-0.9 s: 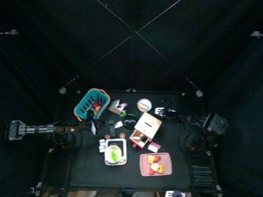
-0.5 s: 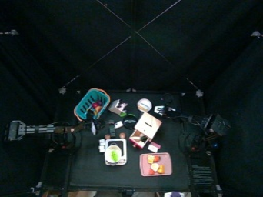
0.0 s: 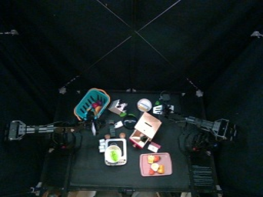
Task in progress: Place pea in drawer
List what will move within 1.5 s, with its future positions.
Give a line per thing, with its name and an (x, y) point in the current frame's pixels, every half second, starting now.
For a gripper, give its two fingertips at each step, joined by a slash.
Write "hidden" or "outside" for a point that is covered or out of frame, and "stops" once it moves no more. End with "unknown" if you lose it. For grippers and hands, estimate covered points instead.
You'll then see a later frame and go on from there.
green pea pod: (157, 104) (143, 116) (139, 134) (138, 136)
right gripper: (158, 104)/(157, 107) (145, 116)/(143, 118) (141, 133)/(140, 136) (140, 135)/(139, 138)

